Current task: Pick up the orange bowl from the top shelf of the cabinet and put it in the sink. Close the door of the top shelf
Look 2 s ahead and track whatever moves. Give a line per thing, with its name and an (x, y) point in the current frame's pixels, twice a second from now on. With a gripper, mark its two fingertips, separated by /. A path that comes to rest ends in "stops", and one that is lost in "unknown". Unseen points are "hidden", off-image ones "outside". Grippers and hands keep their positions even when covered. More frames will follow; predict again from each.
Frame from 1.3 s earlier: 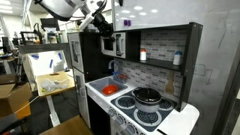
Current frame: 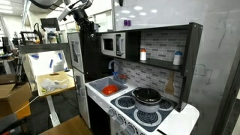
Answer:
gripper: (94, 41)/(94, 41) (85, 45)/(85, 45) (79, 54)/(79, 54) (76, 63)/(75, 62) (76, 62)/(75, 62)

